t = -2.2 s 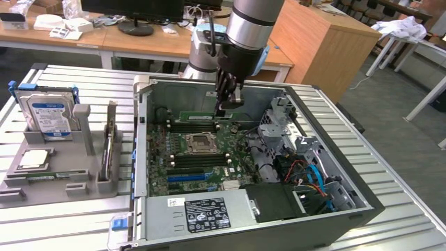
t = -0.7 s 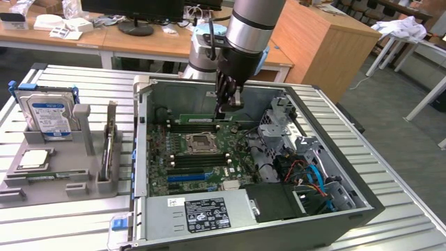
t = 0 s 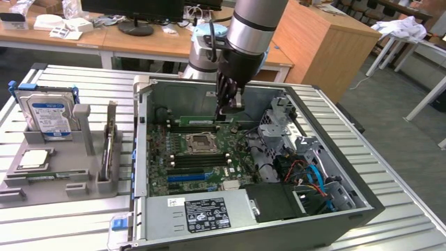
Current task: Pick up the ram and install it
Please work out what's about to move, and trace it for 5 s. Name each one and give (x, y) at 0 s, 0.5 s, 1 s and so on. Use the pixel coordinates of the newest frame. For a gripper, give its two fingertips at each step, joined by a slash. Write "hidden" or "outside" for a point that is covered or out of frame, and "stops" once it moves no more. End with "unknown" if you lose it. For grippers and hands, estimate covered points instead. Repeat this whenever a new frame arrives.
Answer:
green RAM stick: (206, 121) (206, 122) (206, 123) (206, 123) (206, 124) (206, 124) (206, 125) (206, 126) (206, 127) (205, 129) (205, 131)
gripper: (218, 119)/(219, 119) (219, 120)/(219, 120) (219, 120)/(219, 121) (219, 121)/(219, 121) (218, 122)/(219, 122) (218, 122)/(219, 122) (218, 122)/(219, 122) (218, 123)/(218, 124) (217, 125)/(218, 126) (217, 128)/(217, 128) (216, 129)/(217, 130)

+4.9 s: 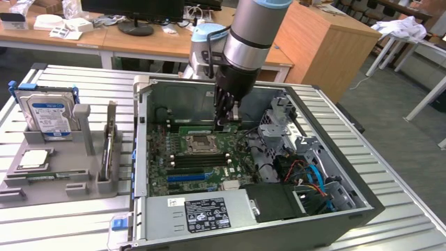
green RAM stick: (205, 130) (204, 133) (204, 135) (204, 137) (204, 137) (204, 138) (204, 139) (204, 140) (204, 142) (203, 144) (203, 147)
gripper: (216, 129)/(217, 130) (216, 131)/(216, 131) (215, 133)/(216, 133) (215, 134)/(215, 135) (215, 134)/(215, 135) (215, 135)/(215, 136) (216, 137)/(216, 137) (216, 137)/(216, 137) (215, 139)/(215, 140) (214, 141)/(214, 142) (214, 144)/(214, 144)

